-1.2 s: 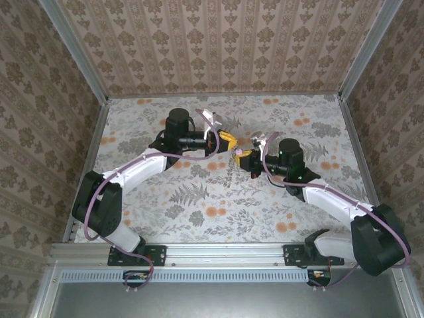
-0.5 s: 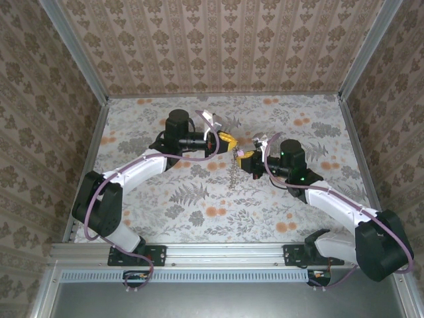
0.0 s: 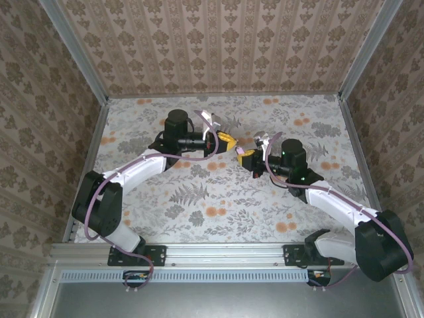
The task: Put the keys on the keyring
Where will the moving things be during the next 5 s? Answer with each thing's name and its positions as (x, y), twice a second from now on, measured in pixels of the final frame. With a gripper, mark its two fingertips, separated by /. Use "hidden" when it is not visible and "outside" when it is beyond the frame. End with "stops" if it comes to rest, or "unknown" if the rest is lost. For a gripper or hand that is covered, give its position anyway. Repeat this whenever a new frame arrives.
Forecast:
metal keyring plate with rings: (233, 163) (231, 163) (231, 163) (236, 160) (235, 158) (231, 163) (233, 164) (236, 158) (237, 146) (220, 132) (229, 150)
key with pink tag: (239, 150) (240, 150) (242, 148) (244, 146) (240, 144) (242, 146) (243, 144) (243, 144) (237, 129) (225, 117) (239, 153)
robot's left gripper: (235, 143)/(235, 143) (234, 144)/(234, 144) (235, 146)/(235, 146) (234, 146)/(234, 146) (234, 146)/(234, 146) (235, 146)/(235, 146) (234, 146)/(234, 146) (234, 143)/(234, 145) (203, 126)/(216, 139) (183, 122)/(200, 131) (181, 124)/(199, 133)
robot's right gripper: (238, 156)/(238, 156) (239, 156)/(240, 156) (241, 154)/(241, 154) (243, 152)/(243, 151) (240, 150)/(240, 150) (241, 152)/(241, 151) (243, 149)/(243, 149) (243, 149)/(244, 149) (236, 135)/(237, 134) (225, 123)/(225, 123) (244, 170)/(245, 170)

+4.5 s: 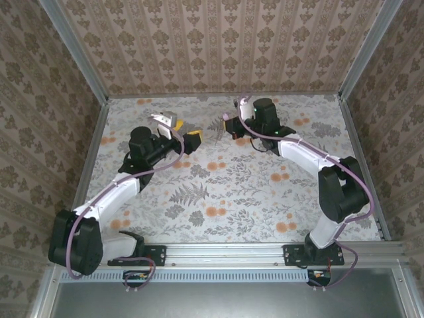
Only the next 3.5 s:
metal keyring plate with rings: (220, 132) (229, 150) (235, 162) stops
key with pink tag: (225, 117) (239, 153) (242, 180) (235, 187) stops
robot's left gripper: (183, 122)/(200, 131) (181, 124)/(199, 132) (181, 130)/(199, 137) (172, 131)/(192, 137) (132, 141)/(158, 143) (126, 159)/(149, 158) (128, 148)/(150, 148) (129, 150)/(151, 150)
robot's right gripper: (225, 123)/(225, 122) (244, 170)/(245, 170) (241, 184)/(246, 184) (256, 156)/(276, 158) (295, 144)/(319, 152) (290, 148)/(314, 151) (287, 147)/(310, 149) (286, 146)/(309, 147)

